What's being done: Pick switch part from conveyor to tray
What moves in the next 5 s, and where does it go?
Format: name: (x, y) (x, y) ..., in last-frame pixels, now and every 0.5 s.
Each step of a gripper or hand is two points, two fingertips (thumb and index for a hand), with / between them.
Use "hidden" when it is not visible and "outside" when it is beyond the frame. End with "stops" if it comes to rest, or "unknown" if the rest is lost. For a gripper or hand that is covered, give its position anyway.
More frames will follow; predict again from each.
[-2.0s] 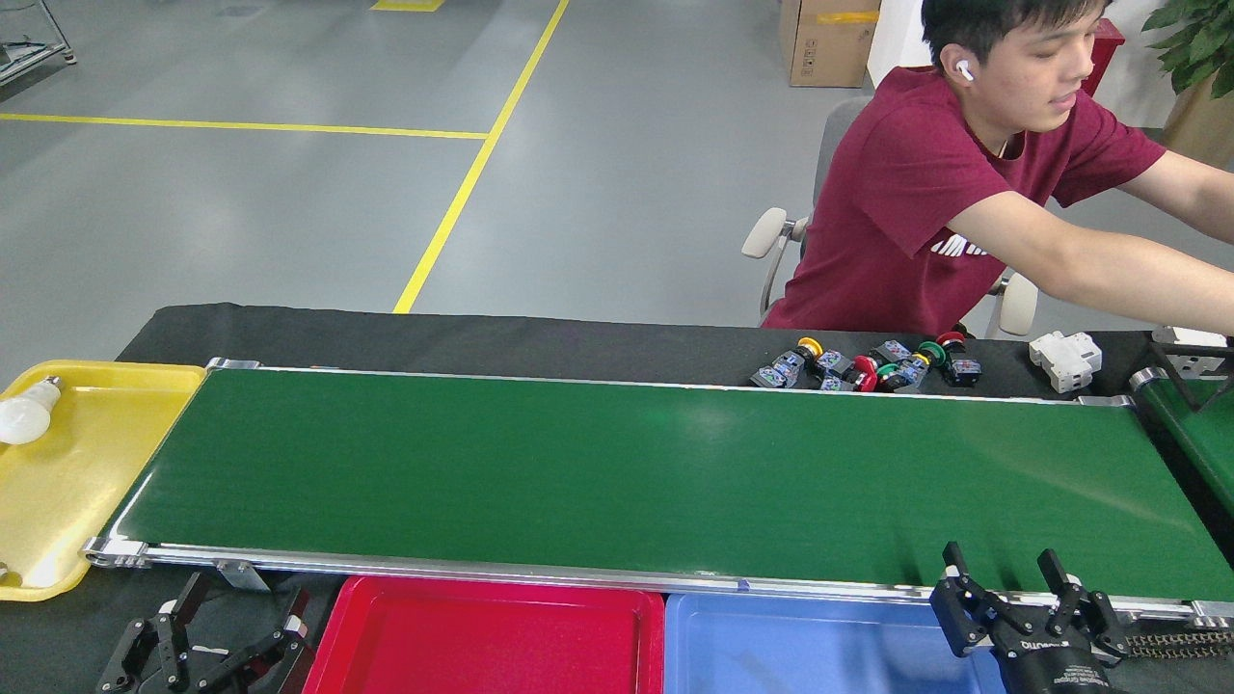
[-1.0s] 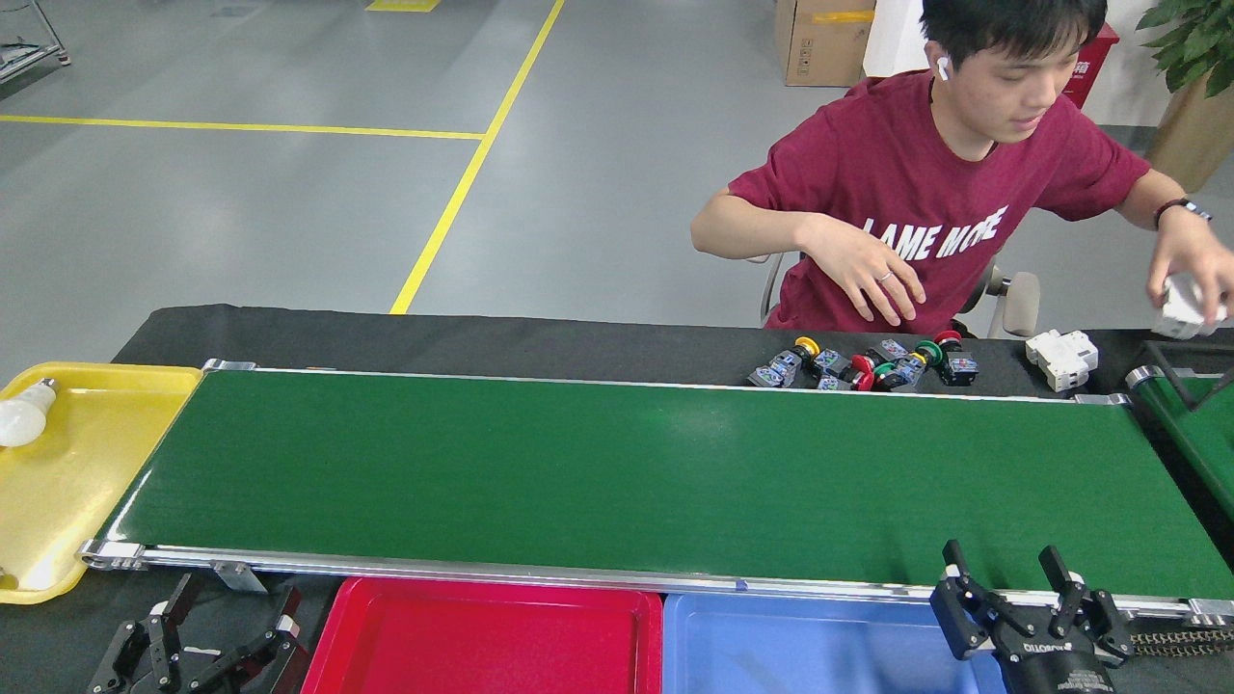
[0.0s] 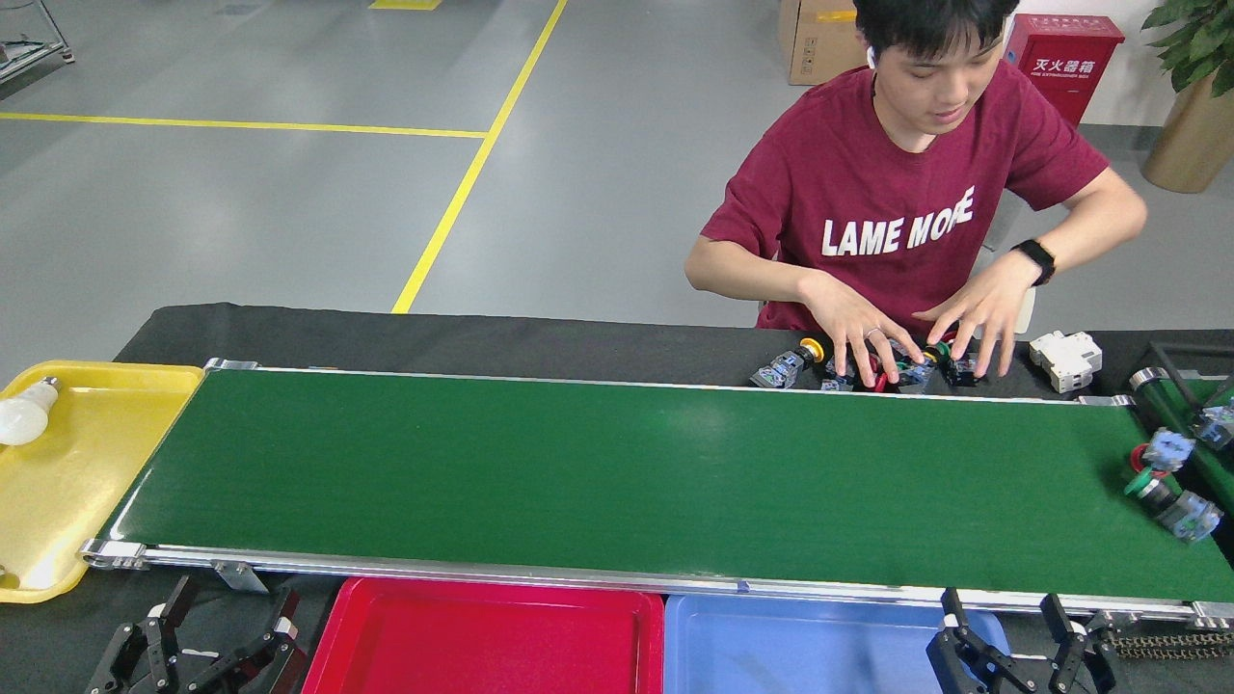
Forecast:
green push-button switch: (1176, 505) (1113, 520) (1068, 516) (1020, 509) (965, 490) (775, 539) (649, 631) (596, 640) (593, 640) (582, 642) (581, 639)
red push-button switch: (1161, 453) (1056, 458) (1015, 456) (973, 454) (932, 452) (892, 449) (854, 449) (816, 447) (772, 445) (716, 441) (675, 439)
green push-button switch: (1215, 424) (1123, 467) (1077, 466) (1035, 463) (995, 459) (952, 458) (914, 457) (876, 455) (830, 451) (774, 445) (732, 443)
green push-button switch: hidden (1205, 422) (1164, 439) (1121, 448) (1075, 450) (1031, 449) (993, 448) (955, 447) (911, 443) (853, 435) (811, 433)
white circuit breaker: hidden hidden hidden (1180, 457) (1146, 458) (1097, 459) (1059, 457) (1020, 456) (974, 450) (914, 441) (871, 439)
red push-button switch: (958, 360) (950, 359) (945, 357) hidden hidden (1222, 403) (1131, 468) (1072, 474) (1025, 468) (965, 458) (921, 455)
green push-button switch: (920, 368) (925, 358) (925, 351) hidden hidden hidden (1199, 459) (1174, 518) (1123, 514) (1059, 501) (1013, 497)
red push-button switch: (887, 359) (898, 350) (902, 341) hidden hidden hidden (1219, 422) (1199, 445) (1117, 467) (1055, 456) (1012, 453)
yellow push-button switch: (839, 362) (850, 360) (852, 361) (852, 364) (893, 367) (902, 363) (912, 361) (1018, 308) hidden (1223, 459) (1160, 491)
red push-button switch: (854, 382) (858, 375) (860, 374) (866, 374) (910, 376) (921, 371) (931, 369) (1033, 314) hidden (1217, 421) (1160, 447)
green push-button switch: (906, 376) (910, 374) (911, 374) (912, 374) (939, 369) (940, 365) (945, 363) (1047, 307) hidden (1213, 392) (1199, 410)
white circuit breaker: (1064, 360) (1064, 360) (1064, 360) (1064, 360) (1064, 360) (1064, 360) (1064, 360) (1064, 360) (1058, 360) (1035, 351) hidden
yellow push-button switch: (785, 364) (775, 364) (775, 364) (775, 364) (775, 364) (775, 364) (769, 379) (767, 382) (760, 382) (744, 380) (742, 380)
red push-button switch: hidden (837, 387) (837, 387) (837, 387) (837, 387) (837, 387) (837, 387) (836, 387) (829, 385) (809, 382) (807, 382)
hand on the left: (920, 359)/(895, 380) (894, 360)/(880, 374) (900, 356)/(886, 372) (899, 361)/(882, 378) (940, 360)/(930, 377) (842, 359)/(820, 376) (911, 355)/(900, 376) (1032, 281)/(1035, 305) outside (973, 297)/(959, 326) (825, 327)/(803, 345)
hand on the right: (916, 316)/(931, 343) (903, 347)/(925, 372) (918, 341)/(935, 366) outside (962, 320)/(970, 341) (890, 338)/(896, 360) (916, 338)/(919, 371) (1024, 276)/(1037, 308) outside (1041, 326)/(1064, 339) outside
robot's left gripper: (196, 581)/(289, 591) (178, 581)/(273, 589) (177, 581)/(272, 589) (180, 587)/(275, 596) (183, 587)/(277, 597) (187, 587)/(280, 597) (191, 584)/(284, 595) (192, 584)/(285, 595) (324, 519)/(401, 558) (552, 487)/(615, 553) (606, 423)/(664, 474)
robot's right gripper: (1040, 599)/(948, 594) (1042, 597)/(950, 592) (1095, 550)/(1002, 530) (1072, 510)/(986, 490) (972, 484)/(960, 483) (788, 494)/(773, 501) (642, 601)/(580, 658) (660, 554)/(594, 605) (819, 498)/(734, 508) (968, 538)/(878, 540) (987, 543)/(901, 546)

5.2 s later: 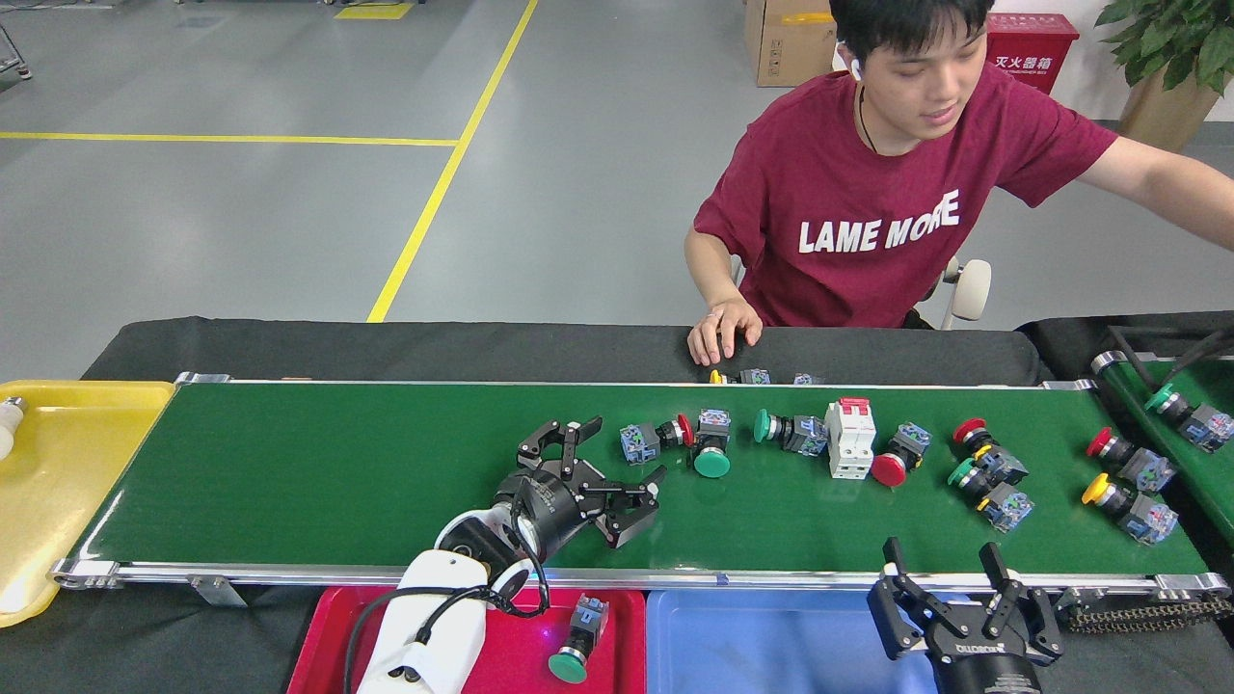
red push-button switch: (656, 438) (622, 435) (593, 426) (581, 426) (564, 471) (480, 526) hidden hidden hidden hidden hidden
green push-button switch: (712, 441) (675, 441) (647, 437) (635, 433) (635, 449) (593, 454) (557, 455) (520, 455) (478, 454) (440, 453) (417, 448)
green push-button switch: (791, 432) (754, 430) (719, 429) (690, 434) (674, 462) (635, 472) (596, 474) (560, 473) (517, 471) (478, 470) (448, 467)
white circuit breaker: (850, 438) (812, 436) (774, 435) (743, 424) (760, 430) (899, 567) (950, 661) (887, 690) stops
red push-button switch: (900, 453) (864, 452) (832, 437) (802, 429) (768, 429) (729, 430) (696, 430) (660, 430) (618, 429) (581, 428) (551, 427)
green push-button switch: (991, 495) (951, 495) (912, 494) (874, 493) (835, 491) (793, 492) (758, 495) (721, 495) (675, 494) (634, 494) (600, 492)
red push-button switch: (991, 451) (953, 451) (915, 451) (880, 449) (843, 449) (805, 450) (770, 451) (732, 451) (689, 450) (649, 449) (617, 448)
yellow push-button switch: (1130, 507) (1090, 509) (1048, 507) (1010, 507) (972, 509) (932, 511) (895, 514) (856, 513) (810, 511) (768, 508) (733, 506)
red push-button switch: (1132, 459) (1092, 464) (1054, 463) (1018, 465) (979, 467) (942, 468) (907, 471) (869, 471) (825, 468) (784, 466) (750, 465)
green push-button switch: (1192, 418) (1120, 451) (1077, 455) (1042, 455) (1006, 455) (969, 457) (935, 459) (898, 459) (855, 457) (815, 454) (782, 453)
white circuit breaker: hidden (1229, 417) (1196, 434) (1130, 451) (1063, 457) (1027, 458) (993, 460) (956, 459) (911, 457) (870, 455) (836, 454)
yellow push-button switch: (740, 380) (743, 377) (810, 348) (1009, 282) (1189, 336) (1197, 412) (1159, 434) (1109, 462) (1064, 461) (1023, 459) (990, 458)
red push-button switch: (806, 382) (806, 381) (816, 367) (909, 363) (1211, 314) hidden (1221, 446) (1173, 460) (1121, 462) (1079, 461) (1046, 460)
hand on the left: (754, 341)/(729, 355) (785, 357)/(736, 376) (825, 362)/(812, 381) (919, 355)/(924, 373) (1186, 314)/(1226, 332) outside (911, 287)/(897, 303) (841, 332)/(833, 343) outside outside outside
hand on the right: outside (890, 342)/(907, 356) (865, 333)/(873, 354) (958, 277)/(968, 299) (986, 332)/(998, 343) (997, 332)/(1008, 342) (962, 330)/(974, 342) (920, 330)/(931, 343) (936, 333)/(945, 346) (953, 335)/(960, 349) outside
robot's left gripper: (603, 427)/(661, 474) (589, 429)/(648, 470) (565, 409)/(623, 441) (590, 412)/(598, 416) (596, 445)/(599, 447) (425, 584)/(476, 658) (315, 586)/(399, 609) (318, 562)/(405, 577) (449, 478)/(526, 509) (431, 475)/(505, 498) (404, 459)/(477, 476)
robot's right gripper: (982, 548)/(894, 545) (834, 482)/(754, 481) (805, 450)/(734, 449) (733, 438)/(732, 438) (746, 420)/(745, 421) (878, 588)/(875, 592) (995, 643)/(935, 681) (970, 576)/(915, 612) (1012, 504)/(937, 505) (1061, 577)/(971, 568) (1003, 568)/(915, 564)

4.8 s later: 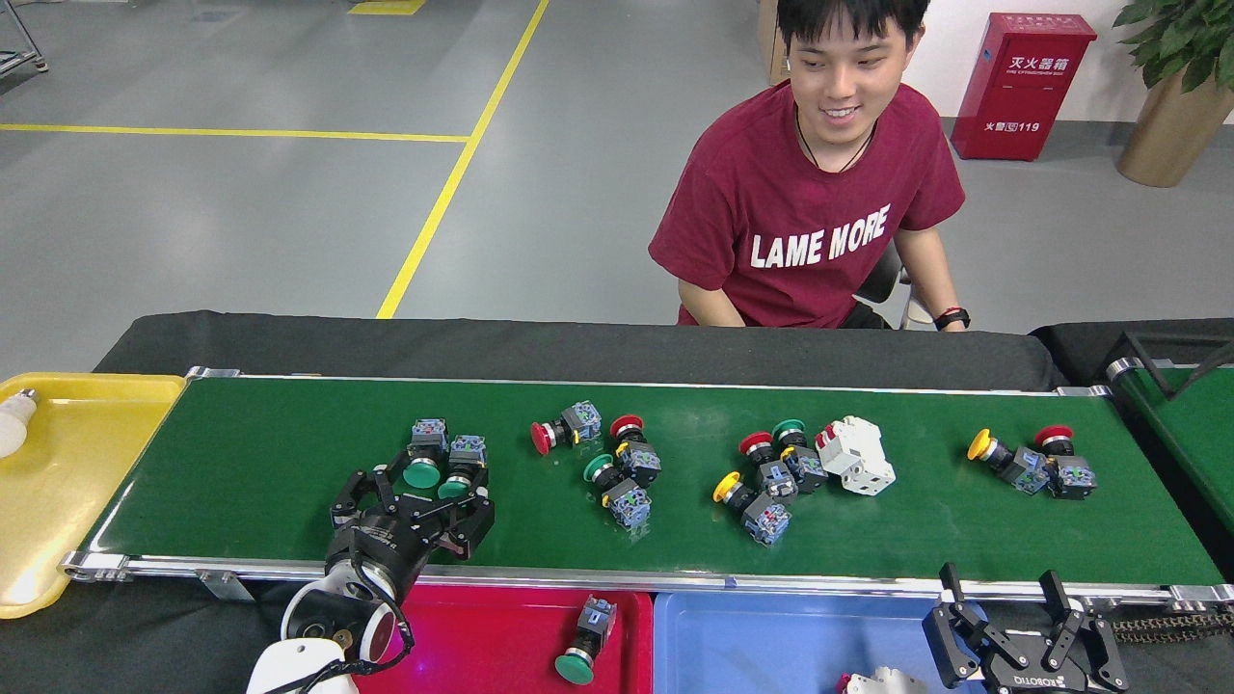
green push-button switch: (426, 453) (404, 442) (368, 426) (389, 406) (447, 532) (478, 590) (492, 615) stops
green push-button switch: (463, 470) (429, 461) (388, 441) (408, 423) (443, 576) (482, 654) (499, 688) stops
red push-button switch: (567, 428) (533, 425) (501, 422) (473, 420) (449, 418) (402, 420) (362, 420) (322, 420) (284, 419) (250, 418) (216, 418)
green push-button switch: (619, 494) (581, 491) (546, 486) (509, 482) (480, 478) (431, 481) (388, 482) (346, 481) (303, 479) (271, 476) (269, 509)
red push-button switch: (634, 449) (599, 447) (565, 443) (532, 442) (505, 440) (457, 441) (416, 440) (375, 441) (332, 440) (302, 435) (289, 432)
yellow push-button switch: (752, 507) (713, 504) (675, 501) (638, 499) (607, 497) (559, 499) (515, 499) (471, 499) (430, 496) (388, 493) (348, 493)
red push-button switch: (767, 465) (731, 464) (694, 461) (659, 459) (630, 459) (584, 459) (542, 459) (498, 459) (458, 457) (420, 455) (381, 456)
green push-button switch: (800, 453) (762, 453) (727, 451) (686, 446) (659, 443) (614, 443) (573, 443) (529, 443) (491, 442) (453, 440) (414, 440)
white circuit breaker: (854, 455) (816, 452) (779, 449) (742, 427) (738, 418) (847, 509) (910, 603) (907, 642) (881, 641) (873, 634) (872, 635)
yellow push-button switch: (1008, 459) (970, 457) (933, 457) (900, 457) (873, 459) (827, 456) (785, 455) (741, 454) (700, 452) (661, 449) (622, 449)
red push-button switch: (1064, 461) (1026, 459) (991, 459) (956, 461) (929, 463) (882, 459) (842, 457) (799, 455) (758, 454) (716, 452) (677, 451)
robot's left gripper: (408, 456)/(483, 474) (385, 436)/(457, 447) (356, 432)/(409, 435) (395, 417)/(408, 418) (430, 531)/(457, 553) (391, 578)/(456, 636) (179, 615)/(272, 615) (285, 518)/(370, 536) (254, 486)/(333, 494) (262, 463)/(309, 463) (286, 464)/(290, 464)
robot's right gripper: (1041, 574)/(950, 568) (905, 503)/(822, 505) (847, 464)/(770, 462) (767, 428)/(741, 429) (759, 417)/(742, 419) (864, 456)/(847, 463) (944, 596)/(929, 611) (974, 625)/(935, 659) (943, 588)/(893, 625) (958, 478)/(888, 490) (1029, 556)/(944, 557)

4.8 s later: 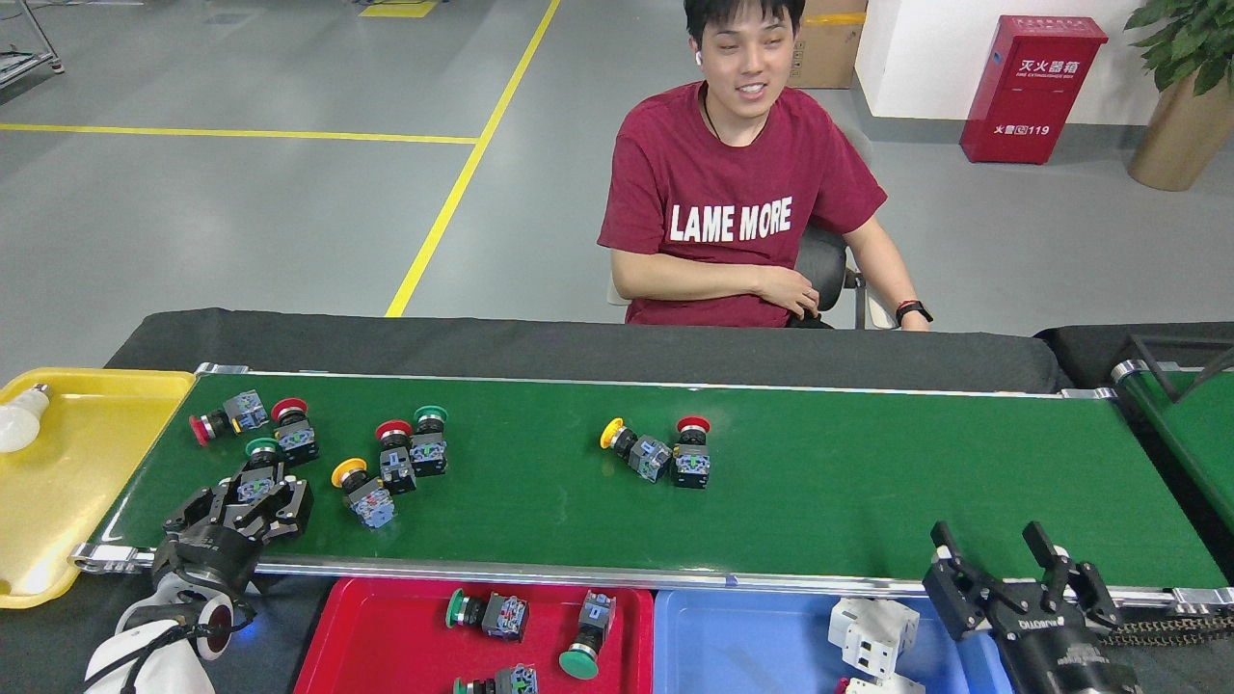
red push-button switch: (229, 418) (189, 418) (155, 420) (126, 432) (110, 440) (95, 444) (87, 444) (92, 441) (93, 440) (91, 441) (82, 445)
green push-button switch: (258, 474) (292, 582) (395, 632) stops
red push-button switch: (295, 430) (275, 435) (244, 434) (207, 431) (168, 432) (127, 445) (110, 454) (115, 451) (117, 450) (116, 451) (82, 479)
yellow push-button switch: (363, 492) (318, 495) (282, 494) (242, 491) (199, 491) (165, 482) (184, 453) (294, 543) (405, 656) (432, 663) (428, 663)
red push-button switch: (395, 455) (351, 457) (317, 455) (278, 454) (236, 454) (201, 451) (220, 429) (333, 534) (450, 660) (482, 665) (478, 665)
green push-button switch: (428, 440) (385, 440) (352, 440) (314, 438) (273, 438) (238, 427) (235, 403) (231, 389) (201, 389) (140, 407) (128, 432)
yellow push-button switch: (636, 449) (592, 449) (558, 449) (516, 447) (475, 445) (431, 445) (391, 444) (359, 441) (323, 440) (282, 440) (241, 441)
red push-button switch: (690, 451) (648, 451) (614, 451) (573, 448) (531, 447) (488, 447) (449, 446) (416, 444) (380, 443) (338, 442) (298, 445)
hand on the left: (816, 293)/(816, 312) (817, 295)/(819, 312) (819, 297)/(819, 314) (817, 301)/(819, 319) (811, 302)/(815, 321) (804, 300)/(808, 319) (800, 299)/(804, 318) (787, 295)/(790, 313) (732, 281)/(735, 300) (670, 272)/(674, 290) (649, 272)/(653, 289)
hand on the right: outside (943, 114)/(1018, 64) (879, 308)/(892, 316) outside outside outside outside outside (795, 325)/(808, 340) (735, 322)/(750, 337) (717, 322)/(734, 336)
robot's left gripper: (270, 465)/(275, 465) (300, 537)/(320, 546) (326, 597)/(396, 638) (178, 597)/(271, 591) (144, 498)/(228, 492) (162, 480)/(234, 468) (183, 449)/(197, 446) (312, 497)/(331, 508) (384, 612)/(443, 678) (158, 607)/(253, 608) (200, 473)/(280, 474)
robot's right gripper: (1021, 525)/(938, 526) (1025, 573)/(940, 572) (1021, 575)/(936, 572) (1023, 575)/(938, 569) (1014, 575)/(929, 569) (1002, 574)/(918, 570) (988, 566)/(905, 564) stops

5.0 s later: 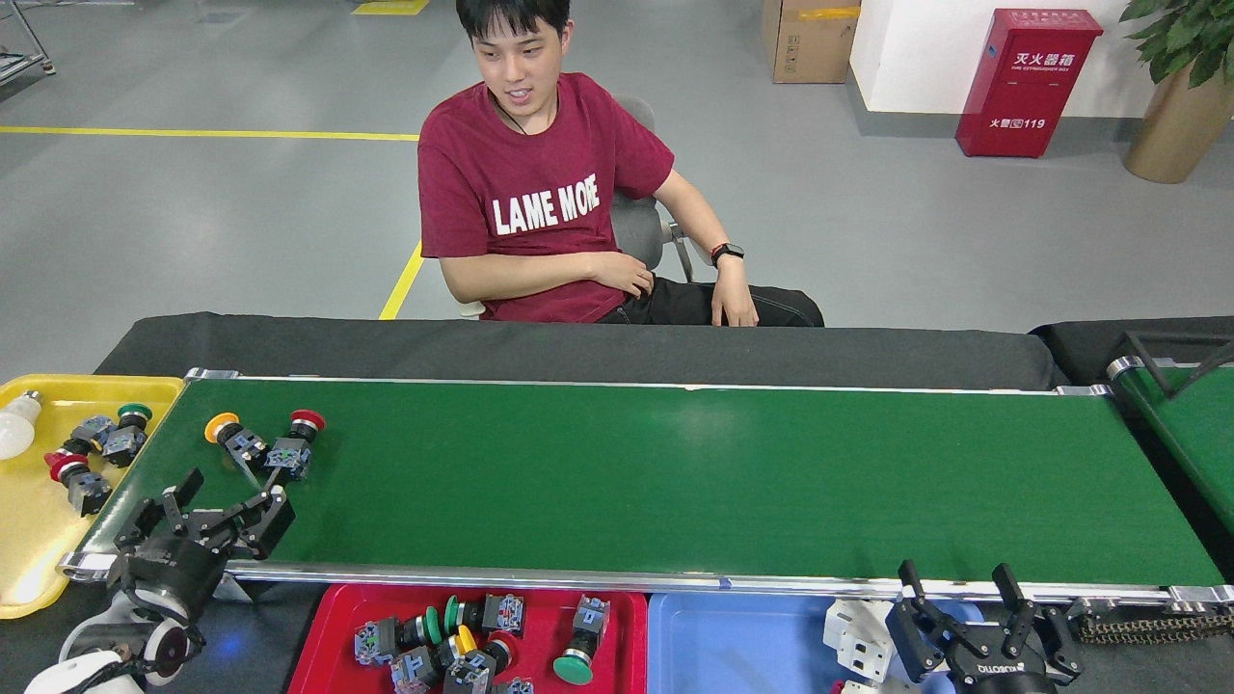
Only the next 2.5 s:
red push-button switch: (81, 445) (73, 448) (74, 447) (79, 445) (67, 442) (38, 454)
red push-button switch: (79, 482) (58, 502) stops
green push-button switch: (127, 434) (122, 436) (122, 437) (123, 436) (98, 437) (72, 441)
yellow push-button switch: (237, 441) (202, 435) (174, 424) (146, 422) (132, 428) (107, 448)
red push-button switch: (295, 445) (253, 443) (256, 437) (354, 568) (341, 676) hidden
hand on the left: (648, 272)/(652, 289) (643, 273)/(646, 290) (643, 274)/(647, 291) (650, 265)/(653, 282) (233, 277)/(202, 301) (128, 424)/(48, 449)
hand on the right: (715, 322)/(733, 335) (709, 322)/(727, 335) (709, 322)/(728, 335) (717, 322)/(736, 334) (737, 322)/(760, 328) (751, 324)/(773, 324)
robot's left gripper: (199, 472)/(279, 472) (208, 461)/(285, 458) (232, 426)/(241, 425) (341, 519)/(369, 540) (341, 609)/(401, 676) (137, 620)/(231, 626)
robot's right gripper: (991, 568)/(906, 566) (982, 569)/(898, 567) (960, 569)/(877, 569) (958, 570)/(876, 570) (967, 571)/(883, 569) (980, 564)/(894, 559)

